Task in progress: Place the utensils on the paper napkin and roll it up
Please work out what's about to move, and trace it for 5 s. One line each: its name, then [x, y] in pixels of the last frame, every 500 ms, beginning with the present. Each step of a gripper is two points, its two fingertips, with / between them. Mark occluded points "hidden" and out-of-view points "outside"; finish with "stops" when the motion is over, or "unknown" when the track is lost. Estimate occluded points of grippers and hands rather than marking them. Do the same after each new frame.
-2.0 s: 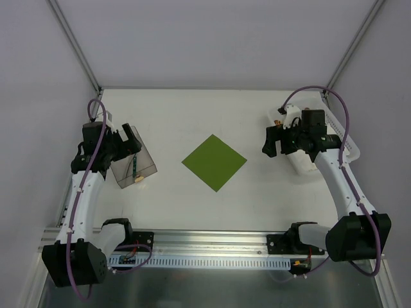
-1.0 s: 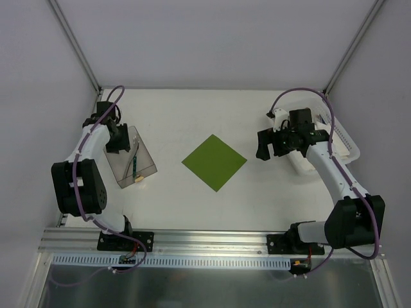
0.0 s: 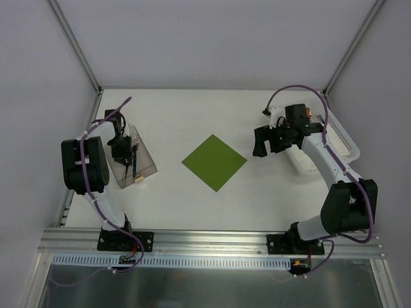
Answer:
silver knife: [129, 159] [127, 158] [125, 151] [162, 119] [200, 130] [212, 144] [215, 149] [216, 152] [217, 152] [216, 152] [213, 152]
robot's left gripper: [127, 164]/[131, 164] [128, 163]/[129, 163] [125, 154]/[126, 154] [155, 115]/[156, 115] [206, 135]/[207, 135] [215, 147]/[216, 147] [216, 150]/[217, 150] [217, 154]/[218, 153] [218, 151]/[220, 151] [217, 152]/[219, 152] [213, 153]/[214, 153]
robot's right gripper: [254, 154]/[270, 148] [253, 154]/[270, 148] [252, 154]/[268, 149] [253, 153]/[270, 149] [260, 150]/[278, 148] [261, 151]/[278, 149] stops

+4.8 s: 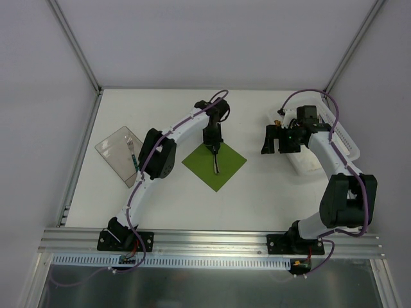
silver knife: [215, 153] [212, 152] [209, 152] [206, 151] stops
robot's left gripper: [215, 153]/[216, 153] [212, 153]/[214, 153] [210, 153]/[211, 152] [206, 152]/[208, 152] [207, 148]/[208, 148] [205, 151]/[207, 151] [205, 152]/[207, 152] [205, 153]/[207, 153] [202, 153]/[210, 152] [197, 132]/[212, 129] [162, 140]/[176, 134]
robot's right gripper: [262, 152]/[280, 152] [262, 152]/[279, 152] [262, 153]/[279, 152] [262, 153]/[279, 152] [262, 153]/[279, 153] [262, 153]/[279, 153] [262, 153]/[279, 153] [262, 153]/[279, 153] [261, 153]/[278, 153] [245, 155]/[253, 154] [229, 159]/[230, 159]

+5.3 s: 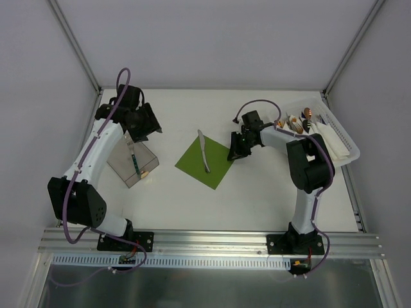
fork with teal handle: [134, 157] [134, 157] [134, 157] [134, 157] [133, 155] [152, 127] [198, 122] [213, 143] [213, 148] [213, 149] [213, 152]
robot's left gripper: [149, 138]/[161, 132] [139, 144]/[148, 138] [131, 150]/[138, 144] [131, 160]/[138, 156] [133, 158]/[135, 157] [133, 115]/[135, 114] [201, 136]/[203, 136] [213, 148]/[215, 147] [213, 152]/[215, 152] [213, 152]/[215, 152] [213, 155]/[215, 155]
robot's right gripper: [228, 159]/[229, 159] [229, 165]/[231, 166] [218, 156]/[233, 159] [224, 147]/[239, 144] [234, 146]/[249, 144] [246, 146]/[261, 145] [265, 142]/[280, 145] stops

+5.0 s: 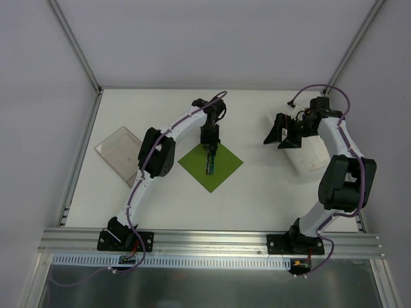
robot's left gripper: [213, 155]/[215, 155] [213, 155]/[216, 155] [212, 155]/[216, 155] [200, 123]/[213, 121] [173, 130]/[186, 124] [171, 130]/[184, 124] [169, 130]/[182, 124] [165, 131]/[178, 125] [163, 131]/[176, 124] [161, 130]/[174, 124] [156, 129]/[169, 121]
robot's right gripper: [265, 143]/[278, 147] [265, 142]/[278, 147] [265, 142]/[278, 147] [252, 150]/[265, 148] [216, 185]/[221, 172] [214, 194]/[215, 184] [209, 194]/[213, 172] [209, 192]/[211, 172] [211, 195]/[211, 184] [209, 193]/[209, 183] [207, 189]/[207, 189]

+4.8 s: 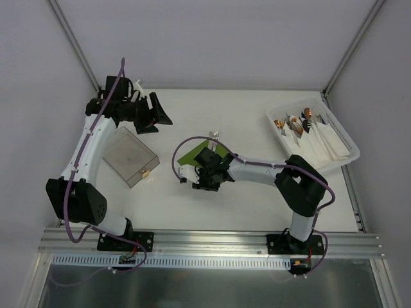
robot's left gripper: [158, 129]/[171, 122] [154, 135]/[169, 128] [160, 150]/[169, 145] [179, 164]/[179, 164] [194, 174]/[194, 174] [198, 174]/[198, 174] [199, 175]/[199, 175] [198, 179]/[199, 178] [199, 180]/[200, 179] [202, 178]/[203, 177] [203, 178]/[203, 177]
robot's right gripper: [207, 190]/[207, 186] [208, 191]/[208, 191] [209, 186]/[209, 186] [207, 182]/[207, 182] [208, 180]/[208, 180] [208, 179]/[208, 179] [208, 178]/[208, 178] [208, 178]/[208, 178] [210, 169]/[212, 163] [220, 176]/[220, 176] [216, 179]/[216, 179]

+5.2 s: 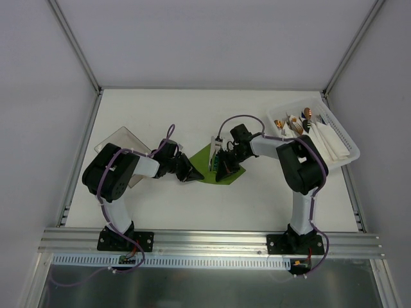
clear plastic box: [127, 157] [127, 157] [127, 157] [127, 157] [127, 157] [127, 157] [127, 157] [114, 163] [108, 164] [107, 164] [104, 166]
robot's left gripper: [203, 178]/[203, 177] [203, 178]/[203, 177] [203, 178]/[203, 177] [203, 178]/[203, 177] [201, 172]/[201, 172] [195, 172]/[196, 171] [161, 152]/[161, 152] [128, 160]/[128, 160] [128, 153]/[128, 152] [188, 164]/[189, 164] [210, 172]/[210, 172]

